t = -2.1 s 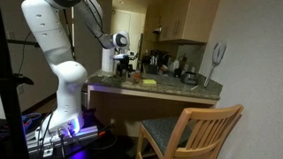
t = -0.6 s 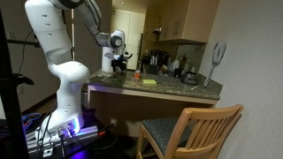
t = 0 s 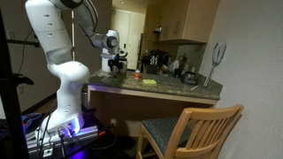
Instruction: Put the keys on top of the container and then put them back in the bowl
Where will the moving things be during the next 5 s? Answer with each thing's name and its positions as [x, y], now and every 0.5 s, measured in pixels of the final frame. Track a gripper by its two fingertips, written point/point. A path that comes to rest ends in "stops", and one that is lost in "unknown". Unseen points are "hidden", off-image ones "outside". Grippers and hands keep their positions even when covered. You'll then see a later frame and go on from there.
keys: [117, 79] [117, 79] [117, 79] [117, 79] [117, 79] [119, 77] [129, 69] [135, 66] [134, 62] [128, 57] [122, 53]
gripper: [120, 73]/[112, 71] [119, 74]/[111, 72] [120, 76]/[113, 75] [119, 77]/[114, 76] [117, 77]/[116, 77] [117, 77]/[117, 77] [128, 67]/[128, 67] [138, 62]/[137, 62] [139, 61]/[138, 61] [127, 48]/[126, 48] [124, 50]/[123, 50]

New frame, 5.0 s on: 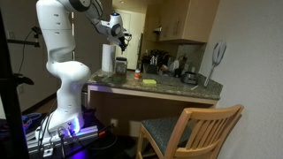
gripper: [124, 50]/[123, 50] [122, 57]/[121, 57] [123, 57]/[121, 56] [127, 49]/[121, 47] [128, 41]/[123, 37] [128, 42]/[123, 38] [128, 55]/[122, 52] [128, 55]/[122, 53] [124, 53]/[117, 52] [124, 55]/[118, 53] [125, 57]/[118, 55]

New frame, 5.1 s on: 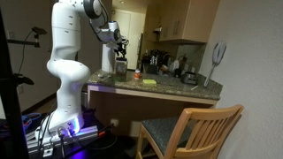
keys: [121, 57] [121, 57] [122, 53] [121, 51] [116, 55] [112, 61] [111, 68] [114, 73] [114, 75] [115, 77] [116, 77]
gripper: [124, 57]/[119, 55] [123, 57]/[121, 57] [123, 53]/[122, 53] [125, 45]/[123, 45] [119, 52]/[118, 52] [113, 64]/[112, 63] [115, 67]/[114, 66] [116, 72]/[115, 71] [115, 74]/[114, 73] [116, 75]/[115, 74] [119, 75]/[118, 74]

